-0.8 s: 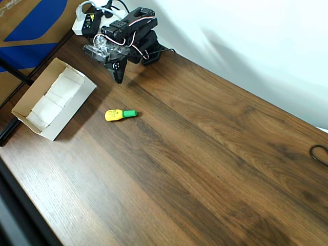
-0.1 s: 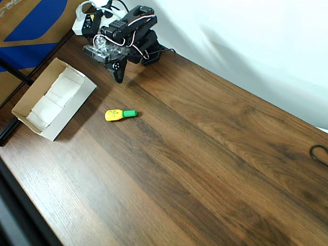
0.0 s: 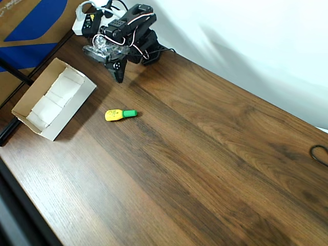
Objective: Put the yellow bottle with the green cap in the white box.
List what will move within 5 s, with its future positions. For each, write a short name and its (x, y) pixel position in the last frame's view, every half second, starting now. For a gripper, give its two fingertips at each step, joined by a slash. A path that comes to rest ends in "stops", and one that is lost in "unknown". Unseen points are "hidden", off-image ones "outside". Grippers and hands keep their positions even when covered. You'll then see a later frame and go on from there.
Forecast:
yellow bottle with green cap: (120, 114) (120, 114) (120, 114) (120, 114) (120, 114) (120, 114) (120, 114) (119, 111) (112, 104) (91, 92) (63, 80)
gripper: (102, 89)/(102, 89) (101, 86)/(101, 86) (101, 98)/(102, 98) (109, 104)/(117, 104) (114, 111)/(128, 111) (112, 118)/(128, 118) (109, 124)/(125, 125) (111, 128)/(117, 128) (103, 122)/(107, 122) (76, 105)/(80, 106) (35, 87)/(38, 90)

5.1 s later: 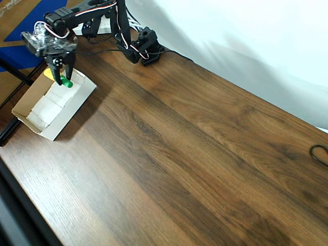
yellow bottle with green cap: (57, 78) (52, 76) (55, 84) (60, 95) stops
gripper: (30, 85)/(33, 87) (16, 76)/(17, 79) (18, 77)/(19, 80) (16, 76)/(20, 84) (38, 87)/(38, 87) (61, 83)/(61, 83) (80, 89)/(80, 89) (93, 91)/(93, 91) (103, 91)/(103, 91) (102, 90)/(102, 90) (105, 92)/(105, 92)

